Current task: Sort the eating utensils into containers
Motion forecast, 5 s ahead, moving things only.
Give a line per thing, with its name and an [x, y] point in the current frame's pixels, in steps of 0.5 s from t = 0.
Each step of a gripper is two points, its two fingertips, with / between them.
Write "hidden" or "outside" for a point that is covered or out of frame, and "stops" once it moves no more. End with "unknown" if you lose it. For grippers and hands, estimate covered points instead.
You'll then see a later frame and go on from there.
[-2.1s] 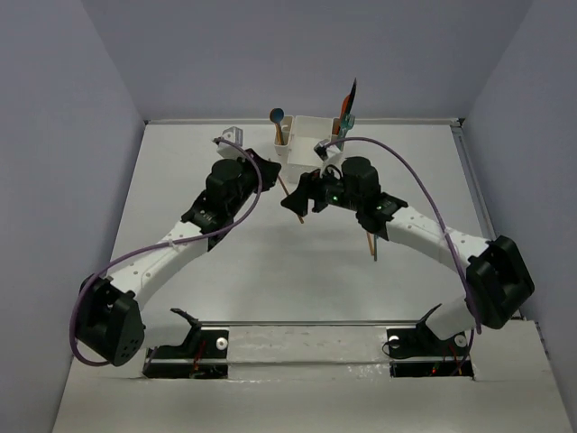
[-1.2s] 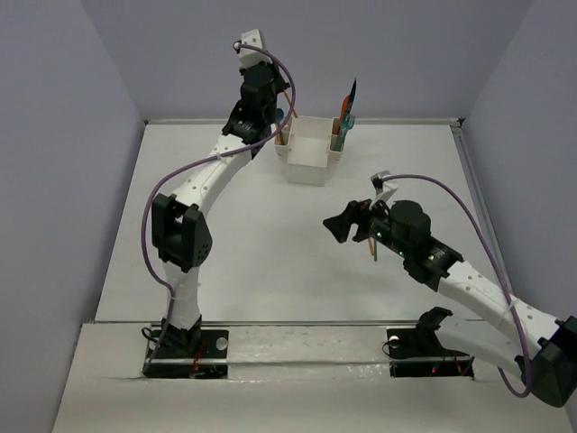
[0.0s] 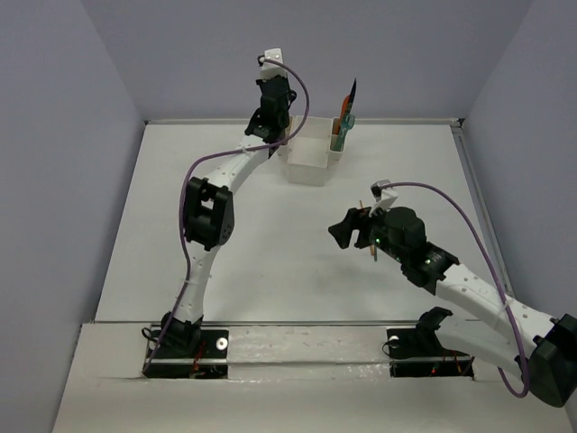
orange chopstick: [366, 227] [366, 227] [366, 227] [366, 227] [366, 227] [363, 226] [344, 217] [326, 210] [318, 213] [311, 212] [297, 161]
robot's left gripper: [277, 77]/[278, 77] [272, 86]/[285, 84] [267, 74]/[298, 70] [262, 121]/[291, 116] [254, 198]/[278, 196] [258, 208]/[283, 205] [278, 211]/[298, 208] [306, 209]/[319, 207] [315, 201]/[321, 200] [314, 195]/[315, 195] [281, 117]/[281, 116]
robot's right gripper: [330, 226]/[351, 220] [335, 229]/[357, 225] [349, 229]/[361, 229] [363, 229]/[371, 229] [366, 233]/[375, 234] [369, 236]/[369, 236] [351, 232]/[351, 232] [326, 223]/[326, 223] [321, 231]/[321, 231] [315, 231]/[325, 228] [325, 233]/[343, 226]

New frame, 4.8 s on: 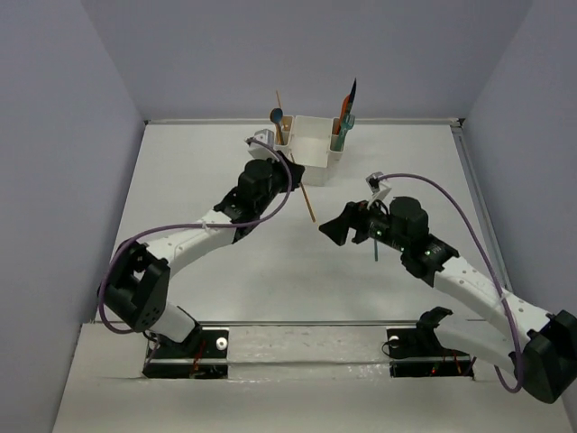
orange chopstick: [303, 188] [289, 121] [282, 99] hidden hidden hidden [282, 118] stops
dark teal chopstick: [375, 233] [375, 233] [375, 233] [375, 233] [375, 233] [375, 233] [375, 233] [375, 233] [378, 232] [371, 226] [344, 213]
dark teal chopstick: [378, 212] [378, 212] [378, 212] [378, 212] [378, 212] [378, 212] [378, 212] [378, 212] [382, 212] [432, 208] [436, 208]
robot's left gripper: [301, 166]/[301, 166] [272, 64]/[273, 64] [275, 75]/[276, 75] [273, 73]/[274, 73] [278, 82]/[278, 82] [269, 89]/[292, 86] [269, 62]/[301, 58] [289, 170]/[316, 170] [276, 202]/[302, 203] [281, 210]/[305, 211] [305, 212]/[319, 212]
robot's right gripper: [319, 227]/[337, 219] [328, 240]/[347, 233] [326, 243]/[345, 237] [325, 243]/[344, 237] [325, 243]/[344, 237] [327, 243]/[347, 238] [355, 231]/[367, 233] [375, 232]/[386, 235] [377, 251]/[384, 253] [370, 251]/[370, 251] [345, 234]/[345, 234]

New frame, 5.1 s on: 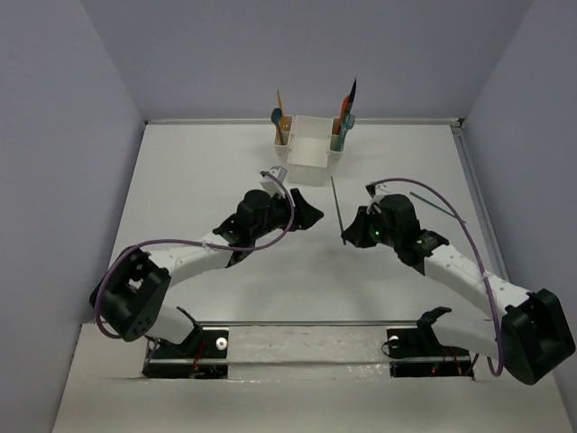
dark teal chopstick: [338, 210] [330, 216] [329, 213] [288, 129] [280, 106] hidden hidden hidden [280, 118] stops
robot's left gripper: [309, 213]/[322, 213] [328, 203]/[336, 203] [334, 197]/[334, 197] [289, 123]/[290, 123] [275, 70]/[275, 70] [277, 78]/[278, 78] [281, 86]/[282, 86] [270, 88]/[297, 85] [276, 21]/[316, 19] [293, 186]/[320, 192] [289, 220]/[313, 232]
robot's right gripper: [342, 235]/[342, 235] [336, 240]/[336, 240] [333, 240]/[337, 239] [338, 232]/[356, 226] [341, 239]/[359, 234] [340, 238]/[359, 233] [340, 238]/[358, 233] [342, 234]/[362, 231] [361, 218]/[380, 223] [414, 191]/[433, 209] [440, 194]/[455, 214]

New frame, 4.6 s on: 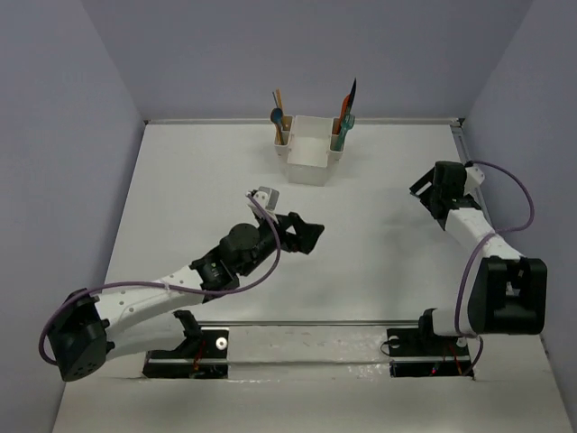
dark teal chopstick: [437, 207] [437, 207] [437, 207] [437, 203] [431, 196] [418, 193] [382, 191] [365, 209] [355, 217] [352, 216] [305, 150]
robot's left gripper: [295, 215]/[322, 223] [288, 221]/[312, 233] [285, 223]/[309, 235] [287, 222]/[310, 234] [288, 223]/[311, 234] [290, 225]/[315, 237] [310, 203]/[330, 208] [339, 183]/[357, 184] [352, 191]/[360, 191] [356, 188]/[357, 188] [305, 127]/[305, 127]
robot's right gripper: [421, 189]/[440, 208] [442, 197]/[456, 216] [440, 199]/[452, 214] [439, 201]/[445, 205] [429, 196]/[432, 197] [426, 196]/[426, 196] [382, 182]/[382, 182] [360, 205]/[360, 205] [354, 211]/[354, 211] [352, 211]/[357, 209] [355, 212]/[371, 205]

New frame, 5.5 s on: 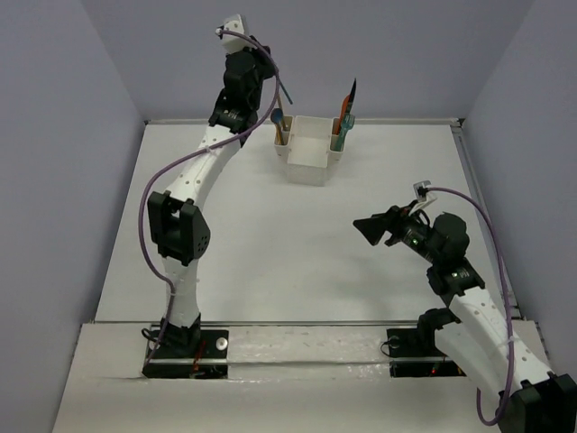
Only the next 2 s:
dark teal chopstick: [274, 74] [276, 97] [279, 106] [281, 112] [282, 116]
robot's left gripper: [266, 47]/[266, 46] [272, 71]/[272, 71] [274, 74]/[274, 74] [266, 80]/[288, 76] [268, 55]/[301, 51]

